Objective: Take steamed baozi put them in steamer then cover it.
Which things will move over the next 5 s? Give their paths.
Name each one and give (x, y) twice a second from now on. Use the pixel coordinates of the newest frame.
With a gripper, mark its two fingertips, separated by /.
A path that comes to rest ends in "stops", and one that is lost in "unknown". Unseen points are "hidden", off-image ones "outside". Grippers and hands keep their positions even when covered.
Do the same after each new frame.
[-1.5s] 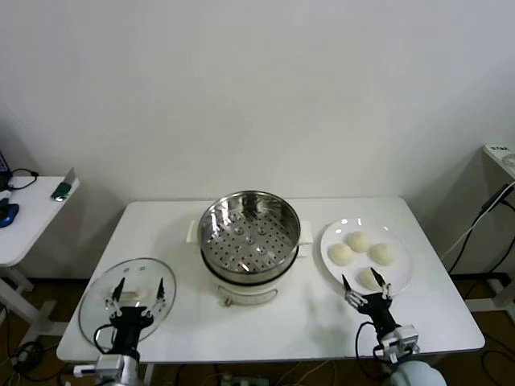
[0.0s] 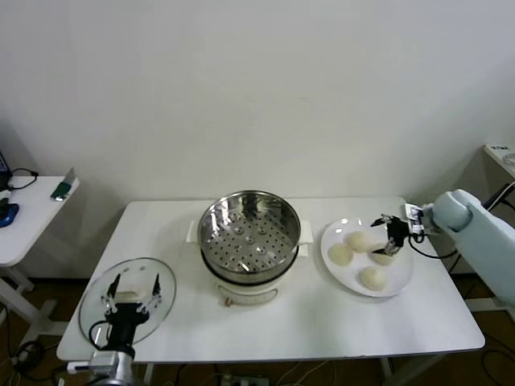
white baozi: (358, 241) (358, 241) (358, 241) (359, 241) (358, 240) (356, 232) (339, 201) (292, 179) (258, 189) (253, 204) (249, 219)
robot's left gripper: (118, 273)/(156, 273) (113, 274)/(151, 274) (111, 276)/(148, 275) (111, 279)/(148, 277) (112, 280)/(149, 279) (110, 281)/(148, 279) (109, 285)/(147, 283) (106, 288)/(144, 287) (99, 290)/(138, 288) (101, 291)/(139, 289) (104, 291)/(142, 290)
robot's right gripper: (375, 228)/(378, 254) (372, 228)/(377, 251) (360, 230)/(366, 253) (361, 232)/(368, 255) (360, 232)/(365, 251) (359, 220)/(365, 239) (331, 180)/(341, 199) (266, 167)/(284, 183) (240, 196)/(264, 201) (239, 216)/(263, 215) (235, 215)/(263, 213)

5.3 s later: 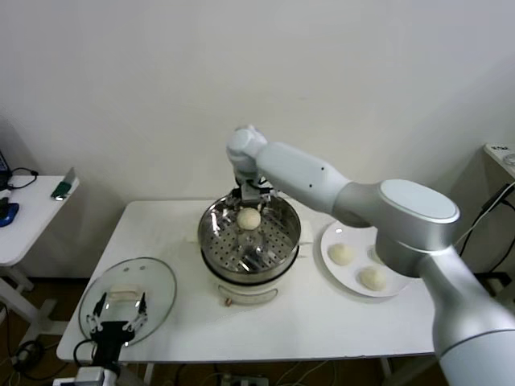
white baozi: (340, 254) (340, 254) (340, 254) (340, 254) (340, 254) (340, 254) (341, 251) (337, 216) (278, 192) (239, 201) (227, 229)
robot's left gripper: (104, 292)/(142, 292) (108, 289)/(145, 289) (112, 288)/(150, 288) (113, 293)/(151, 293) (114, 295)/(152, 295) (113, 297)/(150, 297) (110, 300)/(148, 299) (115, 297)/(153, 296) (123, 290)/(161, 290) (123, 288)/(162, 290) (117, 285)/(156, 287)
robot's right gripper: (241, 204)/(270, 204) (287, 184)/(313, 199) (341, 210)/(355, 234) (350, 237)/(358, 261) (346, 241)/(352, 264) (341, 245)/(346, 266) (343, 241)/(348, 260) (329, 193)/(333, 213) (268, 168)/(272, 189) (232, 197)/(236, 219) (226, 226)/(231, 248)

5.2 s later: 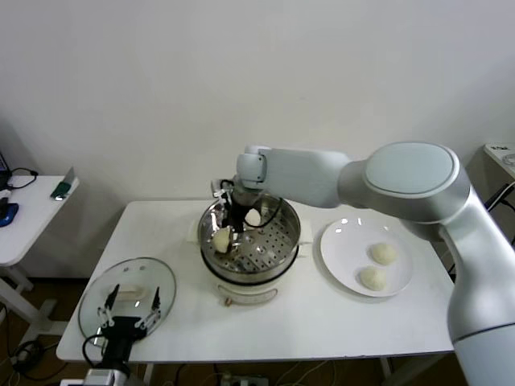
white baozi: (373, 278) (373, 278) (373, 278) (373, 278) (373, 278) (373, 278) (369, 273) (351, 245) (333, 218) (300, 199) (266, 229)
robot's left gripper: (117, 284)/(156, 286) (117, 285)/(156, 287) (117, 285)/(156, 288) (109, 287)/(149, 288) (111, 291)/(150, 292) (112, 295)/(151, 296) (113, 293)/(152, 295) (114, 292)/(153, 294) (116, 292)/(154, 294) (113, 294)/(152, 296) (112, 298)/(151, 300)
robot's right gripper: (227, 231)/(232, 253) (233, 223)/(239, 249) (278, 202)/(288, 227) (348, 223)/(359, 249) (376, 256)/(388, 283) (372, 265)/(383, 291) (371, 269)/(381, 291) (367, 264)/(378, 284) (343, 216)/(360, 233) (285, 193)/(310, 202) (252, 232)/(278, 232)

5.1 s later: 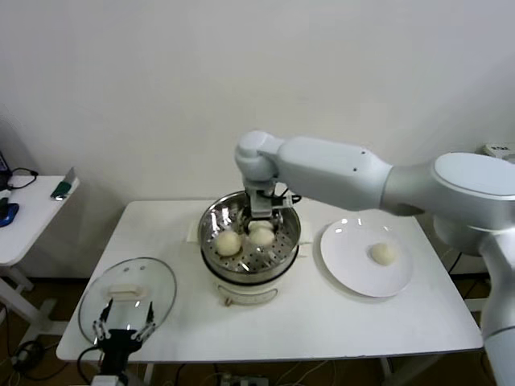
white baozi: (261, 236) (253, 258) stops
white baozi: (383, 253) (383, 253) (383, 253) (383, 253) (383, 253) (383, 253) (383, 253) (383, 253) (383, 253) (375, 232) (366, 211)
robot's right gripper: (250, 240)/(276, 239) (242, 259)/(269, 256) (242, 256)/(273, 252) (263, 216)/(293, 224) (332, 196)/(349, 221) (372, 220)/(381, 245) (386, 237)/(395, 262) (388, 242)/(396, 266) (382, 243)/(390, 267) (383, 241)/(390, 260) (363, 199)/(368, 219)

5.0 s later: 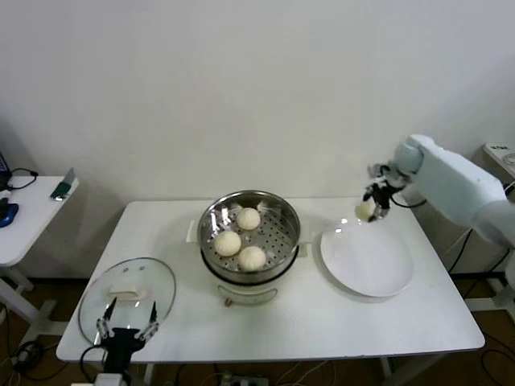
white baozi: (366, 211) (313, 175) (274, 199) (273, 226) (274, 234) stops
robot's left gripper: (115, 297)/(153, 300) (129, 296)/(166, 302) (130, 296)/(167, 302) (127, 294)/(164, 300) (128, 291)/(164, 297) (128, 290)/(165, 296) (124, 287)/(161, 292) (117, 281)/(155, 284) (116, 275)/(155, 279) (107, 270)/(143, 280) (122, 273)/(139, 293)
robot's right gripper: (363, 199)/(368, 219) (310, 168)/(314, 189) (276, 194)/(281, 215) (274, 218)/(280, 239) (276, 226)/(281, 247) (274, 220)/(279, 244) (269, 204)/(275, 230) (269, 181)/(266, 210) (287, 168)/(269, 193) (329, 188)/(304, 203) (367, 220)/(339, 229)

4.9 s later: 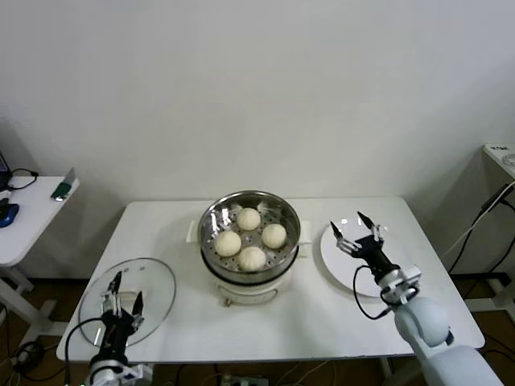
glass lid with white handle: (127, 302) (127, 302) (127, 302) (127, 302) (126, 300) (115, 292) (101, 275) (121, 245) (182, 235) (207, 233) (231, 231)
robot's left gripper: (120, 271)/(142, 290) (125, 277)/(131, 299) (125, 271)/(127, 291) (120, 262)/(123, 281) (125, 266)/(127, 275) (118, 264)/(118, 265) (97, 243)/(99, 245) (113, 209)/(114, 211) (177, 200)/(177, 202) (218, 192)/(219, 194) (244, 191)/(245, 193)
robot's right gripper: (360, 215)/(332, 224) (382, 234)/(353, 242) (386, 241)/(357, 248) (385, 244)/(357, 252) (381, 244)/(353, 252) (382, 242)/(354, 250) (378, 240)/(351, 249) (370, 237)/(344, 245) (367, 232)/(341, 241) (370, 232)/(344, 241) (372, 235)/(347, 244)

